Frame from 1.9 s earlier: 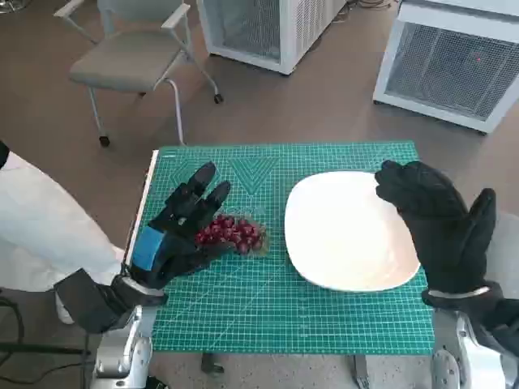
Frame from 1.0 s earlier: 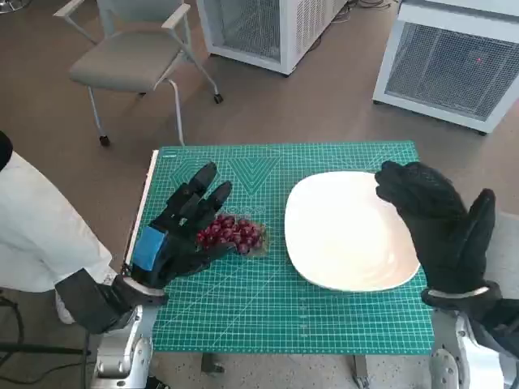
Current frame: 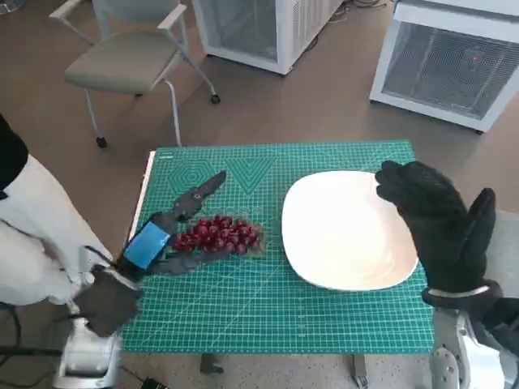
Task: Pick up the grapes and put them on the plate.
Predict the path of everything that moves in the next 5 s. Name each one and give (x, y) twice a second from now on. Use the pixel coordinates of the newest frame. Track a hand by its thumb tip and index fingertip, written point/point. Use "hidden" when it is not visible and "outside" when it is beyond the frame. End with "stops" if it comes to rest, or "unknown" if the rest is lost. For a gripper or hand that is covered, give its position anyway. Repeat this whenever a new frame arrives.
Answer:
bunch of red grapes: (221, 235) (221, 235) (221, 235) (221, 235) (221, 235) (222, 235) (225, 232) (221, 233) (221, 233) (219, 223) (216, 204)
left black robot hand: (228, 254)/(225, 173) (232, 254)/(234, 180) (237, 253)/(243, 187) (239, 251)/(247, 197) (237, 247)/(243, 208) (235, 244)/(242, 211) (235, 241)/(245, 209) (234, 236)/(245, 214) (234, 236)/(245, 214) (232, 228)/(247, 204) (229, 213)/(248, 183)

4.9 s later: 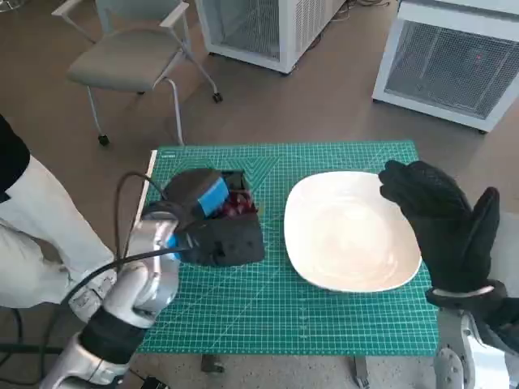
bunch of red grapes: (216, 207) (217, 188) (250, 196) (312, 197) (349, 211) (351, 215) (346, 216) (353, 232) stops
left black robot hand: (230, 216)/(247, 187) (226, 204)/(248, 168) (258, 211)/(280, 177) (321, 212)/(345, 175) (357, 223)/(382, 186) (359, 227)/(384, 190) (354, 228)/(379, 192) (350, 232)/(377, 175) (341, 220)/(357, 147) (295, 205)/(290, 132) (251, 205)/(233, 131)
right black-gloved robot hand: (493, 189)/(391, 163) (491, 189)/(389, 164) (494, 189)/(390, 162) (501, 193)/(392, 163) (511, 196)/(401, 163) (514, 198)/(405, 163) (516, 199)/(407, 163) (515, 198)/(407, 163) (512, 197)/(404, 163) (511, 196)/(403, 162) (509, 195)/(402, 161)

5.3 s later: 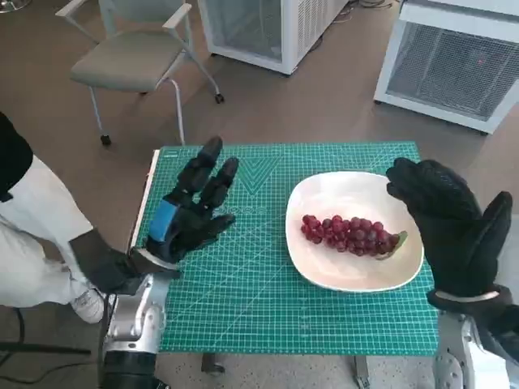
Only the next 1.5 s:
left black robot hand: (234, 218)/(218, 139) (232, 221)/(217, 142) (231, 223)/(217, 146) (229, 226)/(216, 149)

